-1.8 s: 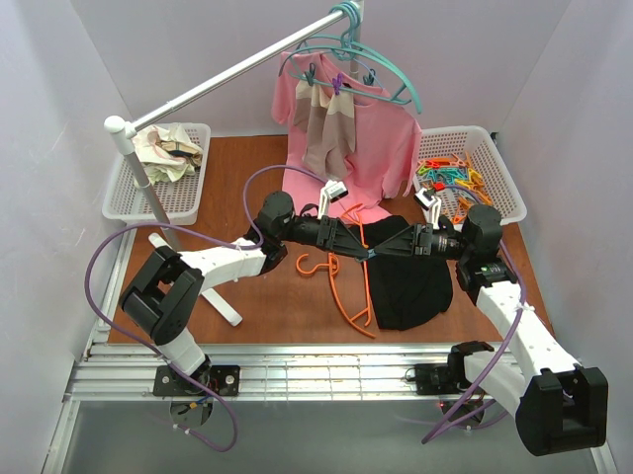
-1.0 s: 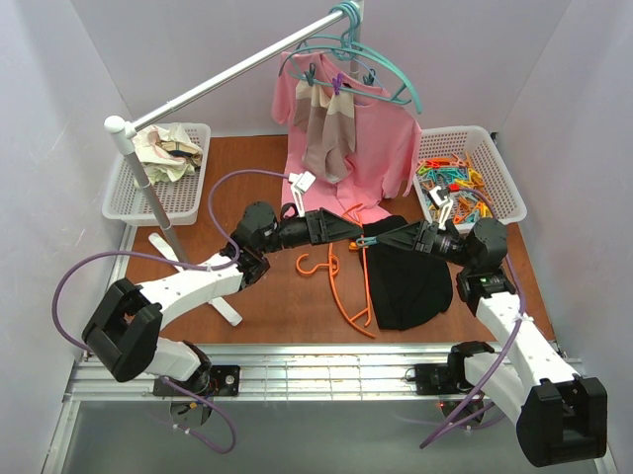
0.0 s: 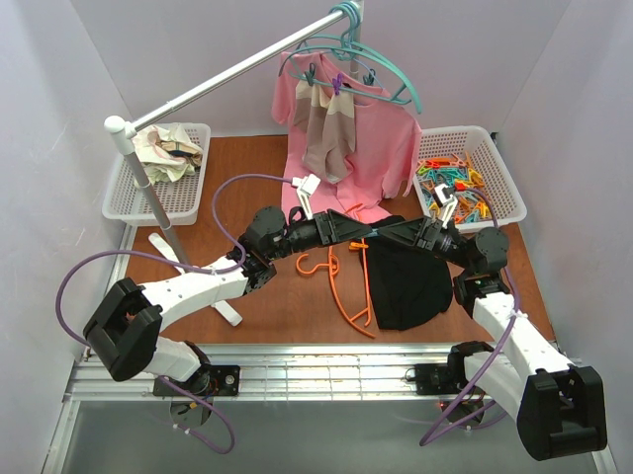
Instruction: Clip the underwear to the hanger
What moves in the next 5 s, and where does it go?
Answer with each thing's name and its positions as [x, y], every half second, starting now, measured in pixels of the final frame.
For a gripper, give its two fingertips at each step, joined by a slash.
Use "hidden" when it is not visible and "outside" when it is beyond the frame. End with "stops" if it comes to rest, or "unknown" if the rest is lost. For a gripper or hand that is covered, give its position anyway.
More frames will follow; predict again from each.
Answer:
teal clothespin: [368, 234] [367, 236] [367, 238] [366, 240] [366, 241] [365, 243] [364, 245] [364, 247] [363, 249] stops
left gripper: [372, 229]/[371, 233] [371, 231]/[370, 235] [371, 233]/[370, 237] [370, 235]/[369, 239] [369, 237]/[368, 241] [369, 239]/[368, 243] [368, 241]/[367, 245] [367, 242]/[366, 247] [367, 244]/[366, 249] stops
right gripper: [375, 228]/[375, 235] [375, 231]/[375, 238] [375, 233]/[376, 240] [376, 236]/[376, 243] [376, 238]/[376, 246] [376, 241]/[377, 248] [376, 243]/[377, 251] [376, 246]/[378, 254] [377, 248]/[378, 256] [377, 251]/[379, 259] [377, 254]/[379, 262]

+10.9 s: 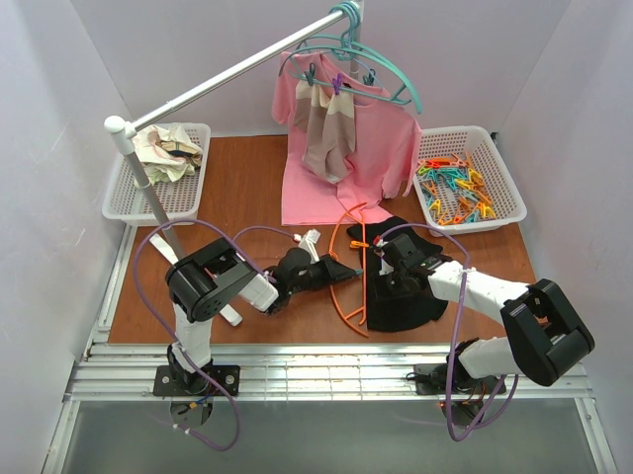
teal clothespin: [355, 274] [361, 283] hidden hidden [364, 289] [364, 290] [363, 290] [363, 290] [359, 294] [353, 294] [346, 283]
black underwear: [402, 277] [402, 277] [402, 277] [403, 277] [405, 277] [405, 277] [405, 277] [405, 277] [404, 283] [401, 289] [391, 287]
left gripper: [358, 271]/[357, 276] [366, 281]/[365, 286] [368, 284]/[367, 288] [371, 285]/[370, 290] [374, 280]/[373, 291] [369, 274]/[368, 290] [360, 271]/[358, 287] [351, 267]/[348, 285] [348, 265]/[344, 279] [347, 261]/[342, 271] [348, 248]/[343, 258]
right gripper: [380, 283]/[384, 293] [378, 281]/[382, 291] [378, 281]/[382, 291] [378, 281]/[382, 291] [380, 279]/[383, 290] [382, 277]/[385, 289] [383, 276]/[387, 288] [384, 276]/[388, 287] [383, 269]/[387, 281] [374, 264]/[377, 276] [343, 273]/[343, 283]

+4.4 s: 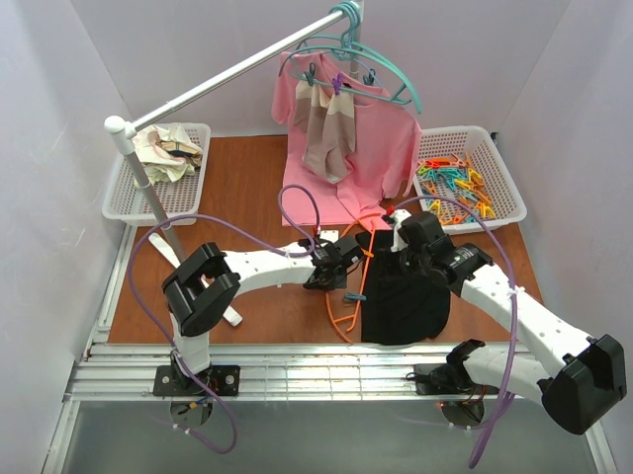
teal clothespin: [354, 297] [346, 283] hidden hidden hidden hidden hidden hidden hidden [324, 205] [297, 184]
orange plastic hanger: [345, 274] [339, 265] [344, 257] [348, 249] [352, 244] [353, 246] [354, 247] [343, 227] [331, 207] [312, 185] [281, 167]
black underwear: [404, 289] [392, 288] [390, 281] [389, 275] [388, 271] [389, 271] [391, 272] [374, 260] [357, 248] [329, 232] [284, 213]
orange clothespin: [365, 252] [360, 246] [363, 238] [366, 231] [369, 227] [373, 230] [376, 232] [362, 215] [348, 198] [324, 178] [273, 151]
left gripper: [346, 264]/[341, 274] [348, 249]/[343, 259] [347, 244]/[342, 254] [347, 240]/[342, 249] [347, 237]/[342, 246] [349, 237]/[344, 246] [351, 237]/[346, 247] [326, 242]/[322, 251] [302, 246]/[297, 255] [284, 256]/[279, 264] [282, 272]/[277, 279]
right gripper: [382, 262]/[386, 275] [343, 272]/[342, 281] [343, 278]/[344, 288] [342, 285]/[346, 295] [343, 290]/[348, 300] [344, 292]/[349, 303] [345, 293]/[351, 305] [335, 271]/[339, 281] [324, 250]/[327, 256] [309, 227]/[311, 232] [292, 209]/[293, 214]

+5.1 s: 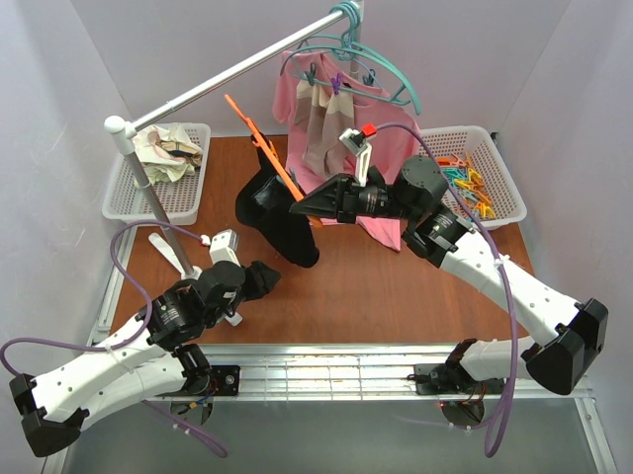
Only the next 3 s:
teal clothespin: [293, 180] [270, 156] [257, 157] [248, 164] [238, 172] [245, 169] [240, 171]
orange plastic hanger: [276, 164] [258, 135] [246, 136] [238, 143] [232, 150] [238, 149] [232, 150]
black underwear: [277, 209] [251, 184] [245, 182] [238, 186] [222, 186] [233, 182] [225, 187]
orange clothespin: [263, 145] [240, 118] [231, 120] [223, 131] [213, 137] [217, 134] [211, 137]
left gripper: [281, 275]/[276, 281] [281, 277]/[277, 284] [282, 277]/[277, 284] [283, 277]/[279, 284] [287, 270]/[283, 277] [287, 264]/[283, 271] [286, 262]/[282, 270]
right gripper: [290, 206]/[291, 211] [282, 188]/[283, 193] [268, 184]/[269, 189] [266, 181]/[264, 190] [288, 166]/[282, 181] [364, 180]/[367, 192] [404, 202]/[411, 213]

